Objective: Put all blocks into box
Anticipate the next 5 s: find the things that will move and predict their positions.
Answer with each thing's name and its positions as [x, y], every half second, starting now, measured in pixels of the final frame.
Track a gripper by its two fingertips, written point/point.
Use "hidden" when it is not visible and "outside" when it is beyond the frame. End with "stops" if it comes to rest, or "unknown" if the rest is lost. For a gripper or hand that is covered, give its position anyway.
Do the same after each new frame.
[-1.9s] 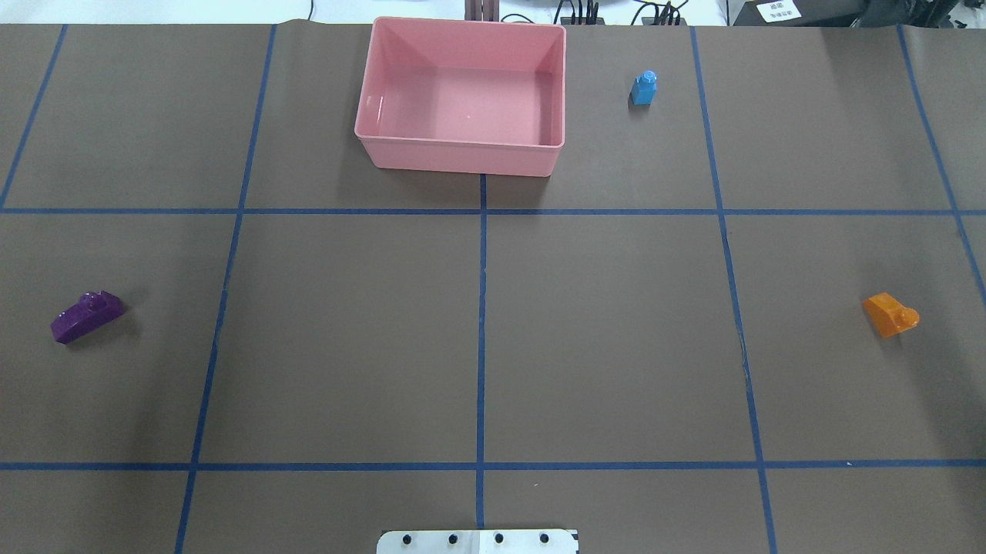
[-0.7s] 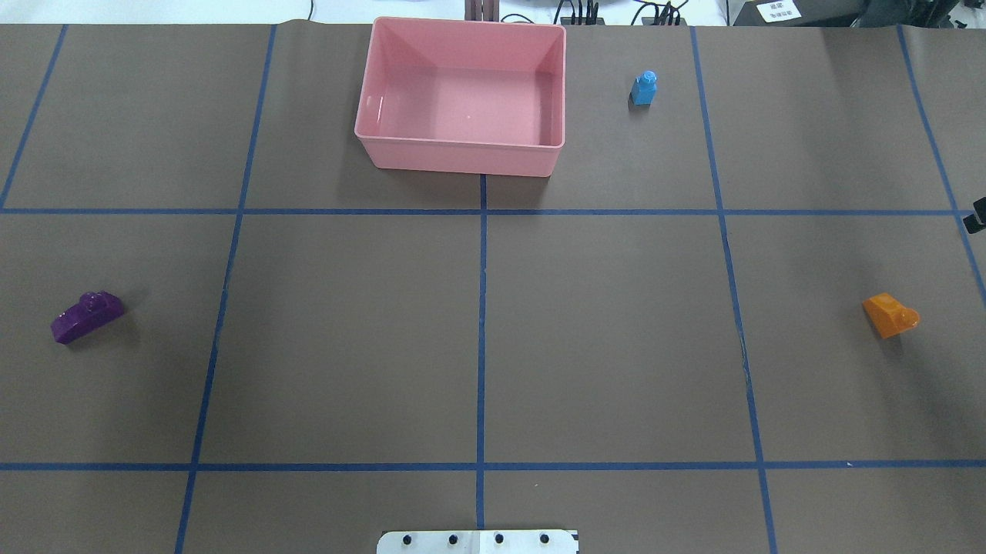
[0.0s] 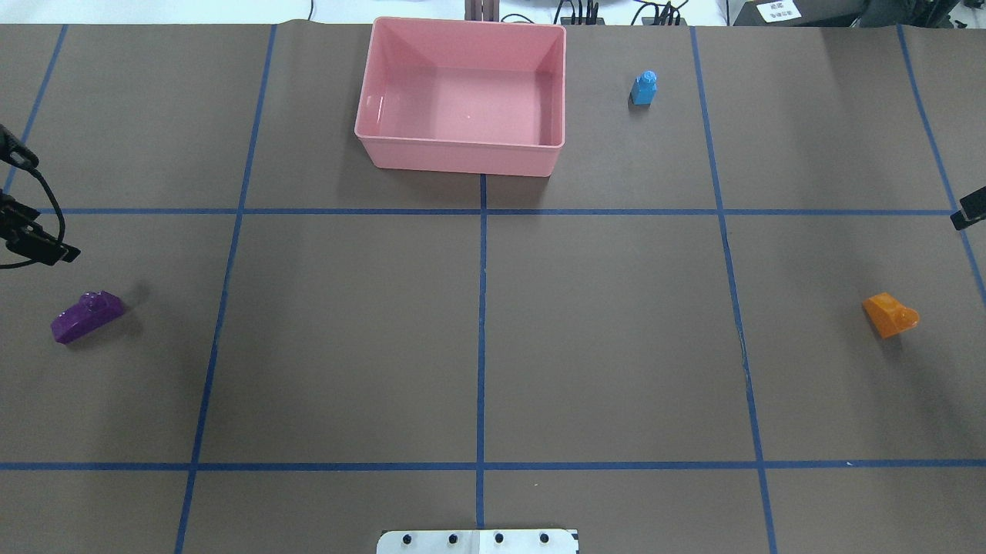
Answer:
purple block: [88, 317] [88, 317] [88, 317] [88, 317] [94, 318] [127, 300] [203, 245] [294, 159] [365, 97] [400, 107] [436, 117]
robot's left gripper: [36, 219]/[73, 254] [66, 258]/[97, 297] [68, 285]/[96, 325] [77, 296]/[96, 324] [85, 302]/[99, 322] [110, 300]/[122, 313] [191, 234]/[209, 241] [290, 136]/[313, 137] [372, 69]/[395, 65] [418, 69]/[439, 64] [436, 103]/[457, 99]
robot's right gripper: [956, 225]/outside [955, 225]/outside [956, 224]/outside [956, 225]/outside [956, 225]/outside [948, 223]/outside [917, 196]/[975, 183] [859, 146]/[914, 131] [823, 114]/[877, 100] [779, 93]/[832, 79] [726, 99]/[774, 84]

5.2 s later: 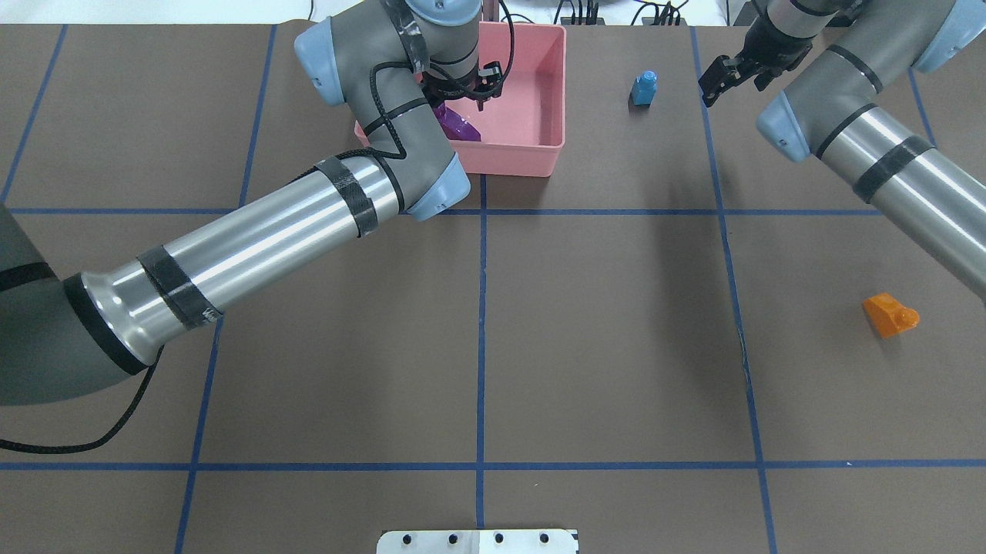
small blue block: [644, 88] [644, 88] [644, 88] [644, 88] [644, 88] [644, 87] [638, 74] [617, 42] [573, 37] [525, 57] hidden
robot's left gripper: [434, 112]/[471, 105] [425, 88]/[482, 79] [352, 78]/[409, 73] [275, 88]/[328, 90] [269, 90]/[322, 93] [269, 91]/[322, 94] [262, 94]/[314, 96] [160, 105]/[209, 114] [40, 161]/[84, 181] outside/[12, 256] outside
robot's right gripper: [708, 103]/[756, 88] [673, 96]/[719, 82] [638, 97]/[683, 89] [628, 104]/[673, 100] [631, 98]/[668, 94] [631, 92]/[657, 89] [631, 80]/[649, 78] [610, 47]/[630, 45] [572, 30]/[594, 30] [499, 74]/[520, 76] [467, 108]/[493, 111]

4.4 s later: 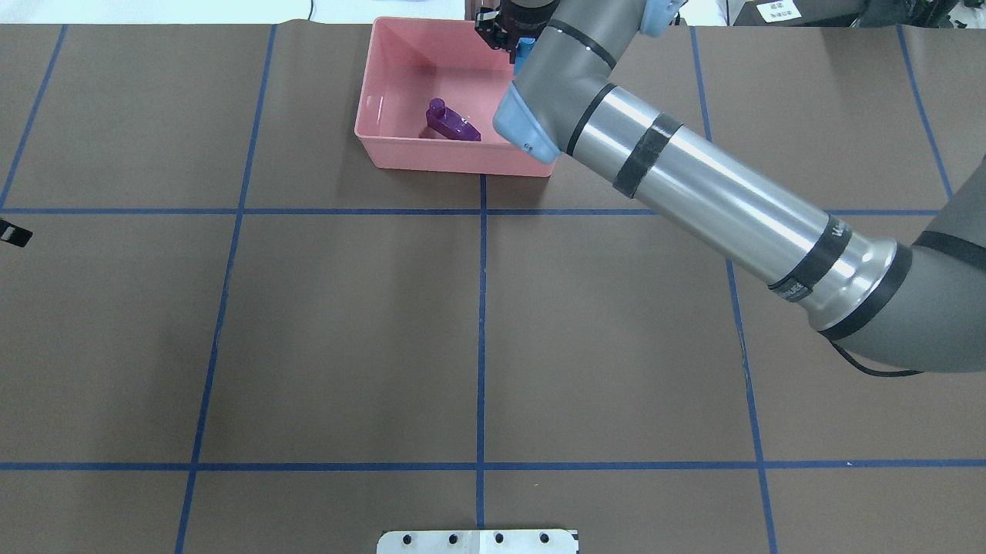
small blue block: [525, 57] hidden hidden hidden [522, 149] stops
robot's left gripper: outside/[24, 242] outside outside outside outside outside outside outside outside outside outside
robot's right gripper: [512, 63]/[534, 64] [471, 107]/[492, 109] [461, 86]/[514, 94] [490, 81]/[555, 85] [619, 155]/[690, 153] [756, 228]/[831, 221] [835, 291]/[915, 286] [852, 306]/[934, 302] stops

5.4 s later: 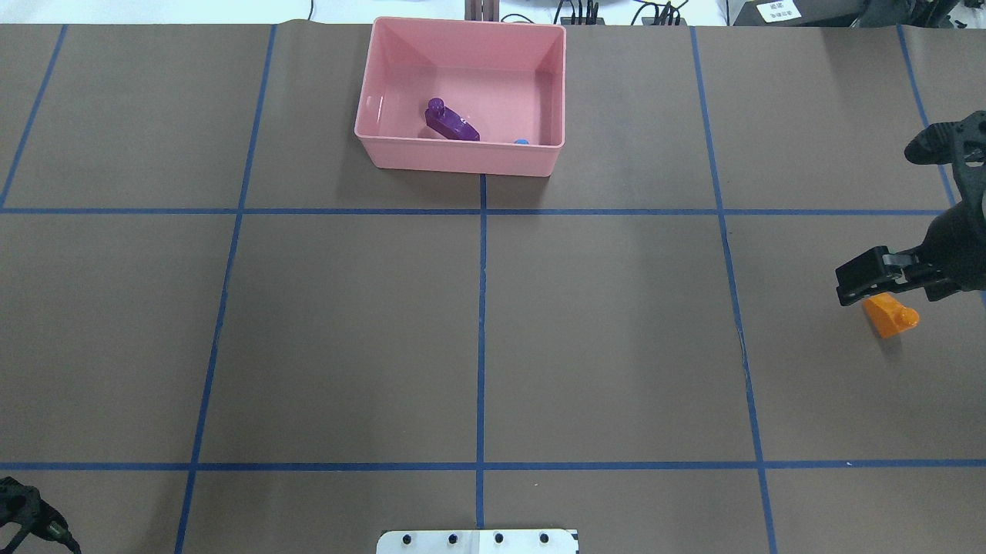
long blue block: hidden [105, 520] [203, 393] [324, 207] [355, 151] [383, 98] [412, 45] [408, 103] [399, 105] stops
robot's left gripper: outside [94, 517]/[113, 526] [221, 368]/[242, 371] [313, 199]/[335, 198] [383, 43]/[407, 38] outside [405, 28]/[424, 24] [392, 48]/[429, 41] [371, 65]/[430, 59] [356, 81]/[415, 76] [357, 83]/[416, 77]
robot's right gripper: [842, 299]/[923, 295] [826, 277]/[904, 271] [849, 233]/[923, 218] [851, 177]/[918, 161] [856, 156]/[916, 141] [881, 171]/[938, 157] [903, 202]/[960, 190] [898, 211]/[954, 201] [885, 247]/[941, 237] [879, 297]/[931, 286] [870, 313]/[918, 302]

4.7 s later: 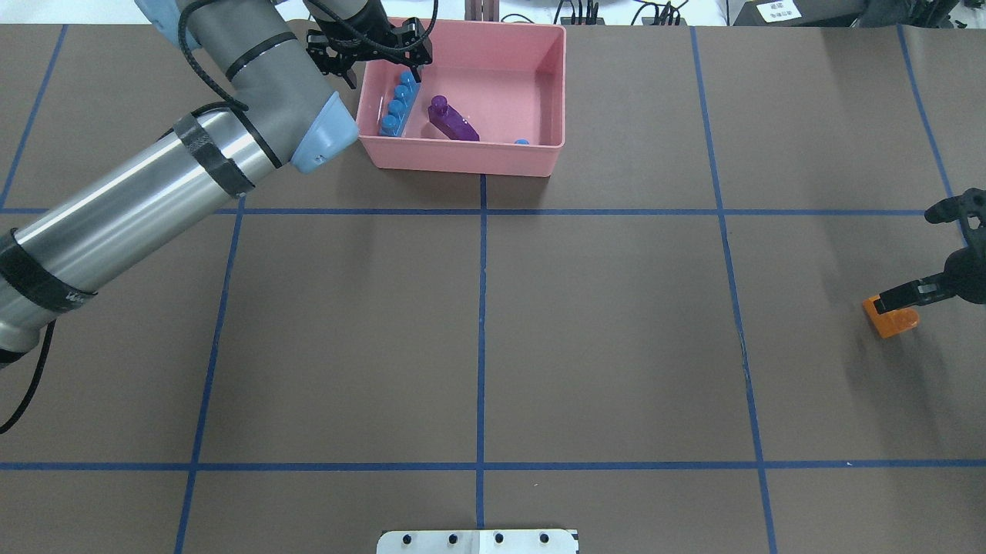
orange block: [890, 315] [890, 315] [885, 313] [877, 305] [782, 182] hidden hidden [512, 49] hidden [522, 125] [522, 125]
robot's left gripper: [356, 82]/[415, 76] [358, 83]/[417, 77] [358, 82]/[418, 77] [342, 92]/[401, 86] [294, 113]/[356, 117] [253, 136]/[314, 148] [251, 139]/[311, 150] [250, 139]/[311, 151] [251, 140]/[312, 152] [251, 140]/[311, 151] [228, 154]/[289, 166]
robot's right gripper: [878, 306]/[928, 295] [868, 314]/[912, 303] [875, 312]/[893, 307] [836, 263]/[855, 259] [765, 172]/[786, 169] [657, 75]/[680, 75] [563, 44]/[585, 46] [499, 57]/[520, 59] [479, 71]/[506, 74] [462, 65]/[519, 73] [503, 50]/[567, 57]

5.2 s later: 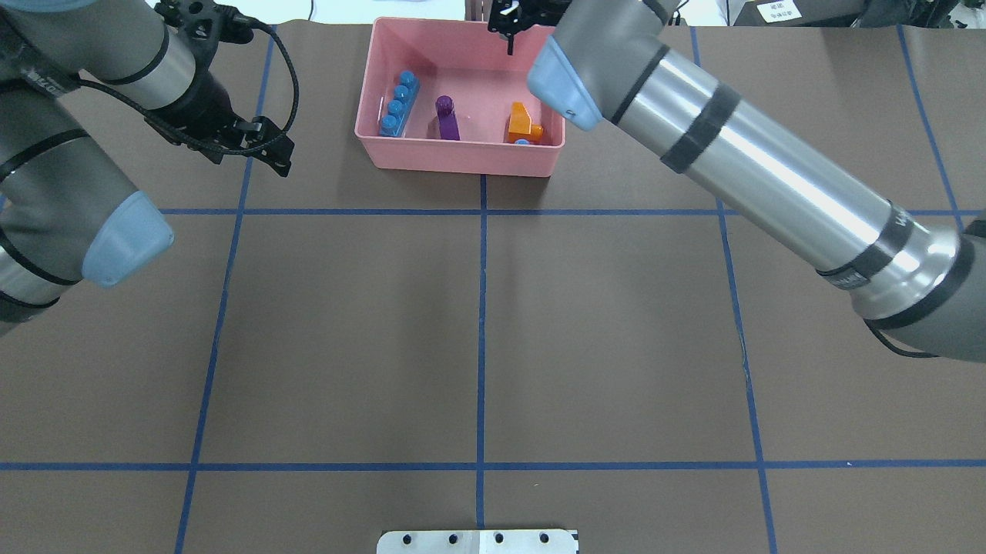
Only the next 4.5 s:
robot's left gripper: [201, 163]/[262, 174] [71, 158]/[133, 173] outside outside outside outside outside outside stops
robot's right gripper: [563, 69]/[629, 72] [726, 138]/[794, 133] [885, 208]/[955, 194] outside outside outside outside outside outside outside

